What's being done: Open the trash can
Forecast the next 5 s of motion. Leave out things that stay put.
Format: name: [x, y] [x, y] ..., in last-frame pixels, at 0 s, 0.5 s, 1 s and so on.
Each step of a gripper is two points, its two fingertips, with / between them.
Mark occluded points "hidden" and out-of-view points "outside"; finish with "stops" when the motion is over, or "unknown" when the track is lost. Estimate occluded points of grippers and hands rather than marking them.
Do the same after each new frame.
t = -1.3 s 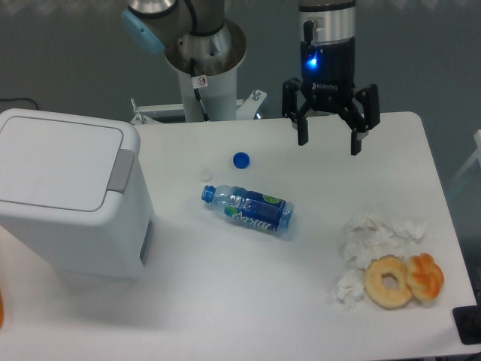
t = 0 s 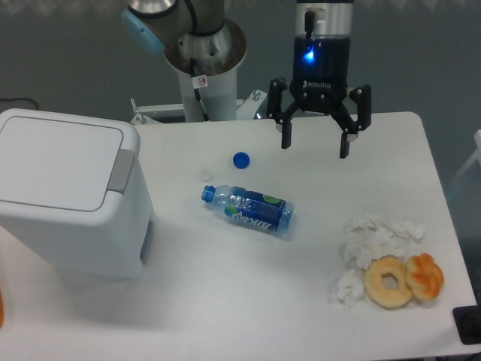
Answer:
gripper: [340, 158]/[287, 148] [346, 151]/[286, 146] [331, 152]/[270, 148] [302, 162]/[240, 157] [266, 171]/[205, 163] [227, 181]/[168, 173] [206, 187]/[150, 177] [194, 188]/[139, 177] [190, 189]/[135, 178] [189, 189]/[134, 177] [181, 188]/[127, 176]

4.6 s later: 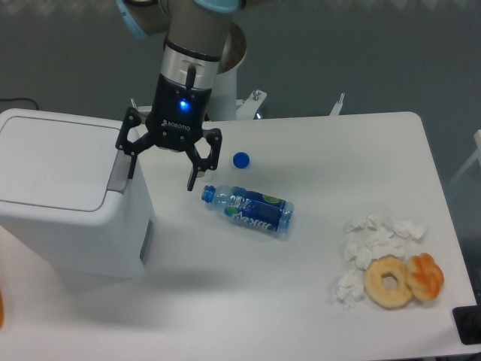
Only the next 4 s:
white trash can lid: [57, 163] [57, 163] [57, 163] [57, 163] [57, 163] [30, 133] [10, 127] [7, 134] [8, 139]
gripper: [188, 188]/[134, 177] [182, 188]/[127, 177] [180, 189]/[126, 177] [179, 190]/[124, 178] [179, 190]/[125, 178] [179, 191]/[125, 180] [178, 191]/[125, 179] [184, 190]/[128, 178] [214, 194]/[155, 181]

